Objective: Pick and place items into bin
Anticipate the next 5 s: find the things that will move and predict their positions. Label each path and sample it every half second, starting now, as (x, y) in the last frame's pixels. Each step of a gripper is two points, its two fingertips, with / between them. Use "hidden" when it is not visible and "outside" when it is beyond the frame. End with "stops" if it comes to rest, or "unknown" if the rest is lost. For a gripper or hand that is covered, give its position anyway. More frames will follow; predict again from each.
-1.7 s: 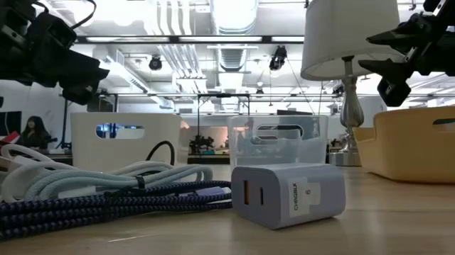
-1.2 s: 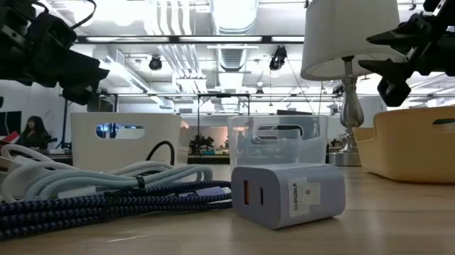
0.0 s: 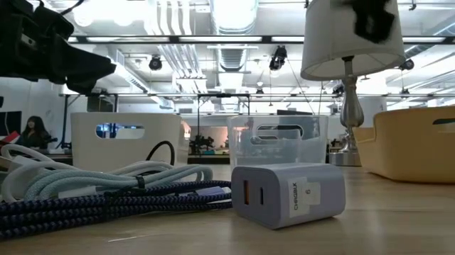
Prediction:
yellow plastic bin: (419, 145) (419, 145) (419, 145) (423, 145) (413, 145) (412, 145) (412, 146) (412, 146) (408, 146) stops
robot's left gripper: (113, 70)/(108, 66) (115, 53)/(111, 43) (116, 49)/(112, 39) (119, 53)/(115, 43) stops
robot's right gripper: outside/(332, 13) (450, 19)/outside outside outside (441, 140)/(442, 140) (435, 125)/(443, 123) (389, 109)/(400, 108) (380, 133)/(380, 133) (344, 149)/(344, 149) (358, 102)/(358, 102) outside

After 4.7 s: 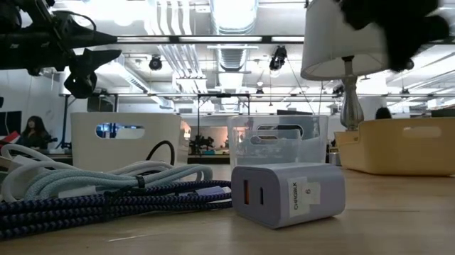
robot's left gripper: (120, 53)/(116, 43) (120, 53)/(116, 43) (120, 58)/(116, 48) (120, 64)/(117, 53) (121, 53)/(117, 41) (121, 52)/(119, 40) (123, 62)/(122, 49) (125, 69)/(124, 57) stops
robot's right gripper: (399, 72)/(400, 73) outside outside outside outside outside outside outside outside outside outside

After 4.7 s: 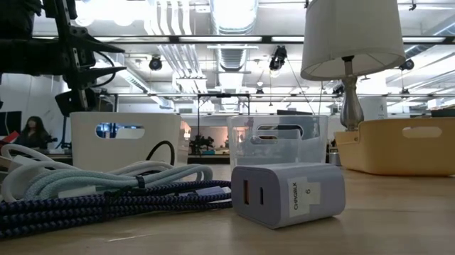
green and white charger: hidden hidden hidden (443, 177) (429, 177) stops
robot's left gripper: (124, 69)/(123, 56) (124, 68)/(122, 54) (123, 68)/(122, 55) (123, 67)/(122, 54) outside outside outside outside outside outside (127, 2)/outside

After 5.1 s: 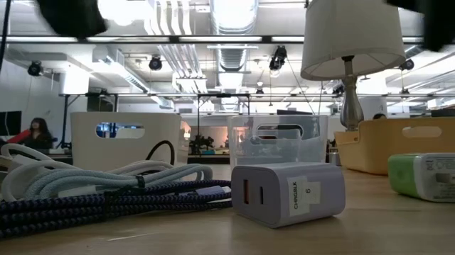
black cable: (132, 167) (132, 167) (132, 167) (132, 167) (132, 167) (131, 167) (129, 167) (130, 152) (135, 120) (140, 90) hidden
robot's left gripper: (86, 18)/outside (64, 115)/(54, 100) (85, 157)/(80, 147) (57, 113)/(49, 99) (34, 132)/(29, 125) (70, 163)/(75, 160) (61, 194)/(64, 195) (60, 168)/(60, 168) (112, 13)/(113, 13) (126, 85)/(129, 83) (124, 67)/(137, 52)
robot's right gripper: outside/(422, 53) (307, 61)/(294, 82) (325, 70)/(308, 86) (332, 75)/(314, 88) (336, 94)/(328, 91) (335, 95)/(329, 92) (345, 111)/(337, 104) (345, 111)/(338, 105) (345, 111)/(339, 105) (340, 109)/(341, 105) (341, 109)/(342, 105)

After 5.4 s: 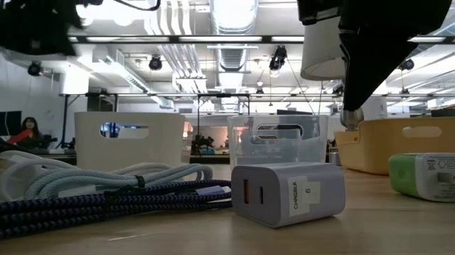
white cable: (80, 177) (80, 177) (80, 177) (79, 178) (79, 179) (93, 149) (118, 97) hidden hidden hidden hidden
robot's left gripper: (75, 48)/(80, 23) (40, 12)/outside (56, 105)/(30, 68) (101, 161)/(93, 152) (99, 197)/(89, 201) (101, 165)/(100, 165) (142, 38)/(144, 36) (150, 112)/(164, 98) (149, 39)/(153, 10) (141, 107)/(146, 91) (144, 153)/(158, 136)
robot's right gripper: (347, 111)/(346, 106) (370, 113)/(364, 107) (376, 111)/(370, 106) (379, 111)/(372, 106) (378, 113)/(372, 108) (382, 121)/(376, 114) (368, 117)/(382, 113) (361, 116)/(376, 112) (365, 117)/(374, 111) (375, 117)/(381, 111) (389, 117)/(393, 111)

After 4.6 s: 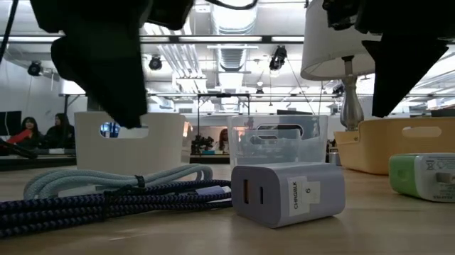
light blue braided cable: (118, 184) (118, 184) (117, 183) (127, 132) (136, 81) hidden hidden hidden hidden hidden hidden
robot's left gripper: (140, 120)/(147, 102) (137, 178)/(150, 168) (134, 196)/(140, 195) (181, 66)/(183, 63) (152, 85)/(154, 83) (162, 83)/(175, 64) (126, 67)/(123, 43) (117, 138)/(122, 108) (109, 174)/(114, 160) (105, 210)/(106, 214) (109, 224)/(109, 224)
robot's right gripper: (379, 117)/(384, 111) (390, 117)/(394, 111) (393, 118)/(397, 112) (393, 117)/(401, 110) (388, 114)/(403, 108) (389, 114)/(404, 108) (394, 116)/(402, 108) (405, 118)/(412, 109) (416, 117)/(422, 109) (418, 118)/(423, 110) (419, 120)/(424, 111)

